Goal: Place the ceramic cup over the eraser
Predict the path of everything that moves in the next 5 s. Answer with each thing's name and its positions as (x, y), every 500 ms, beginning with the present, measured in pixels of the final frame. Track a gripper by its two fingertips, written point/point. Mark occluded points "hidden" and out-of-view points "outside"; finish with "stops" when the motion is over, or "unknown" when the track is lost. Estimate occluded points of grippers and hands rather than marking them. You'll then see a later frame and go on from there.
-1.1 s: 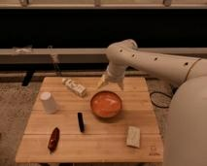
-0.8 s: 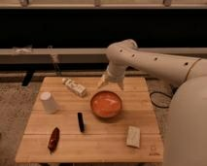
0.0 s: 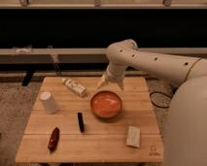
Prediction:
robot's right gripper: (99, 88)/(121, 89) (99, 88)/(121, 89) (99, 88)/(121, 89) (80, 92)/(104, 88) (53, 100)/(76, 90) (36, 106)/(58, 92) (31, 109)/(51, 95) (29, 110)/(49, 95) (31, 105)/(51, 92) (33, 105)/(52, 92) (40, 104)/(50, 96)

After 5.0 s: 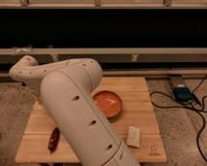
white ceramic cup: (49, 102) (54, 103) (63, 103) (73, 103) (79, 108) (84, 112) (84, 114) (81, 116) (78, 118) (81, 120) (85, 123)
robot's right gripper: (40, 104)/(50, 96) (49, 100)/(50, 99) (61, 99)/(62, 98) (76, 94)/(77, 93) (81, 95)/(83, 94) (84, 105)/(86, 104) (83, 111)/(84, 110) (75, 117)/(83, 110) (65, 120)/(84, 105) (65, 121)/(84, 105) (65, 118)/(84, 102)

